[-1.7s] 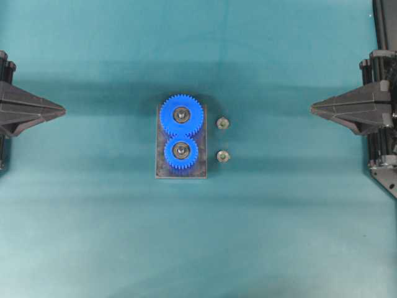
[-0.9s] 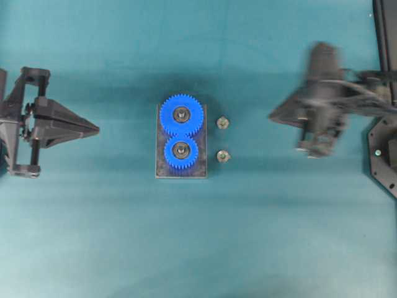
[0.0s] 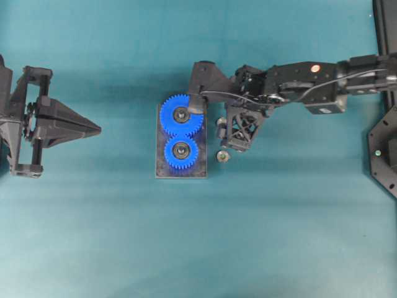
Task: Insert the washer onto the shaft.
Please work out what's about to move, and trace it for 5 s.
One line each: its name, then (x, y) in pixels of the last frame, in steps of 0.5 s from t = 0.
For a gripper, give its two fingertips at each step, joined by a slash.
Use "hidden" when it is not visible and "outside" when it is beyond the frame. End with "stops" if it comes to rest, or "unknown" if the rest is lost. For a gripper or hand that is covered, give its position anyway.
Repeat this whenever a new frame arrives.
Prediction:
metal washer: (223, 123) hidden hidden hidden hidden hidden hidden hidden hidden hidden (181, 114)
robot's right gripper: (219, 136)/(226, 105) (216, 135)/(223, 105) (219, 132)/(223, 112) (224, 129)/(227, 118) (208, 114)/(211, 101) (177, 114)/(180, 101) (176, 116)/(178, 104) (175, 117)/(177, 104) (174, 116)/(176, 104) (172, 124)/(179, 93) (198, 130)/(203, 97)

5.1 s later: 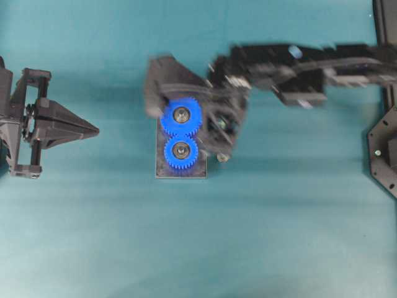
robot's right gripper: (207, 139)/(212, 106) (224, 171)/(227, 140) (222, 169)/(225, 140) (221, 170)/(225, 141) (221, 168)/(223, 145) (224, 168)/(226, 155) (212, 158)/(214, 144) (184, 156)/(184, 142) (180, 154)/(181, 140) (179, 156)/(179, 142) (179, 157)/(179, 143)

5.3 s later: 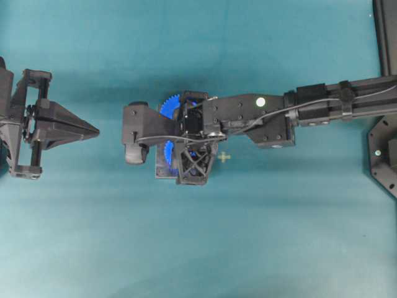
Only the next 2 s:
robot's right gripper: (178, 163)/(179, 136) (178, 164)/(179, 132) (179, 152)/(180, 121) (212, 146)/(214, 122) (237, 132)/(237, 132)

